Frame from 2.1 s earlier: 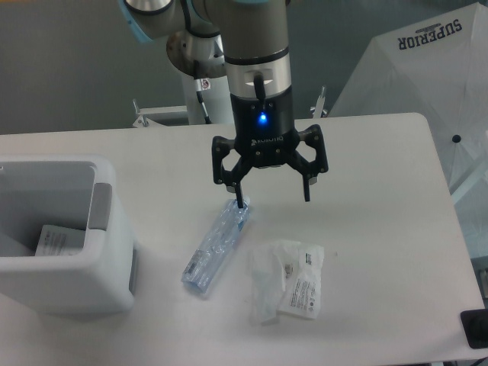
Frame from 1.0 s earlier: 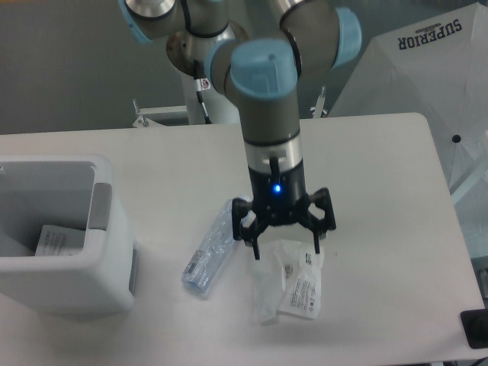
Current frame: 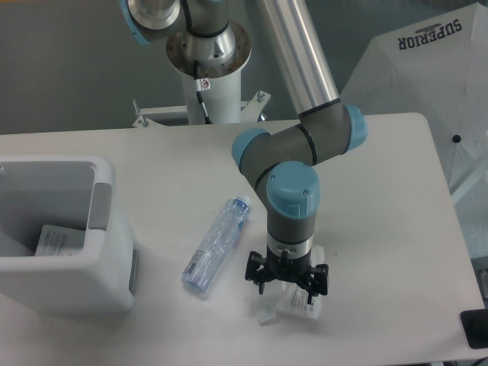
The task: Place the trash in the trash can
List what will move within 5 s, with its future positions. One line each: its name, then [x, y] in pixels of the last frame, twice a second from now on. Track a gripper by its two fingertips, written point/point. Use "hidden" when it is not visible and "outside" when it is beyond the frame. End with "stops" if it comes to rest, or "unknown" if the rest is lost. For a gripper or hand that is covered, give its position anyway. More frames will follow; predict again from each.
white plastic wrapper: [287, 281] [287, 281] [286, 280] [280, 280] [288, 282] [287, 295] [250, 267] [124, 212] [47, 199] [36, 206] [39, 209]
gripper: [308, 300]/[264, 291] [297, 293]/[257, 282] [293, 292]/[257, 282] [283, 290]/[265, 285] [274, 287]/[274, 287] [269, 299]/[269, 299] [242, 268]/[242, 268] [93, 200]/[93, 200] [9, 185]/[9, 185] outside [9, 209]/[9, 209]

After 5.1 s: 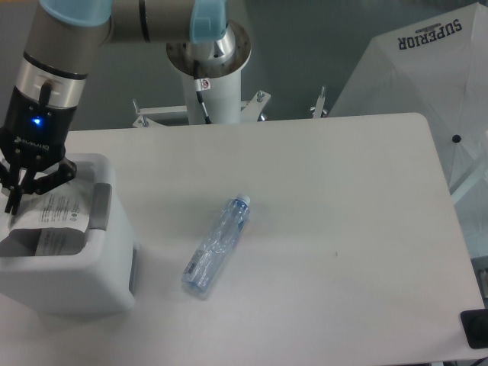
white plastic wrapper: [40, 209] [41, 209] [44, 236] [52, 244] stops
gripper: [10, 208]/[10, 208] [19, 208]/[18, 208] [39, 205]/outside [128, 184]/[59, 174] [309, 206]/[254, 215] [309, 241]/[259, 240] [256, 268]/[214, 257] [222, 281]/[183, 265] [215, 284]/[178, 268] [215, 285]/[179, 269] [208, 282]/[186, 272]

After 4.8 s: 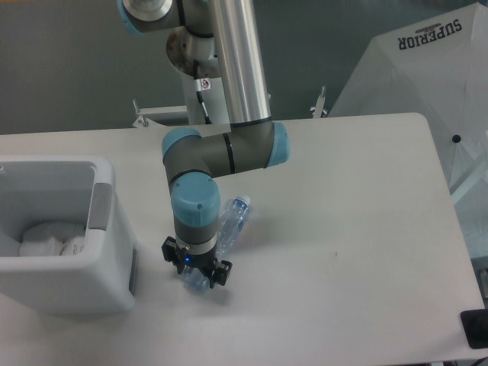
clear plastic bottle: [217, 246] [219, 245] [243, 232] [239, 218] [158, 205] [71, 208] [21, 213] [15, 217] [24, 237] [31, 245] [36, 248]
gripper: [211, 283]/[183, 271] [209, 282]/[187, 273] [258, 267]/[229, 262] [282, 244]/[240, 249] [177, 225]/[127, 220] [59, 227]/[7, 213] outside outside outside [2, 240]/outside [117, 237]/[46, 220]

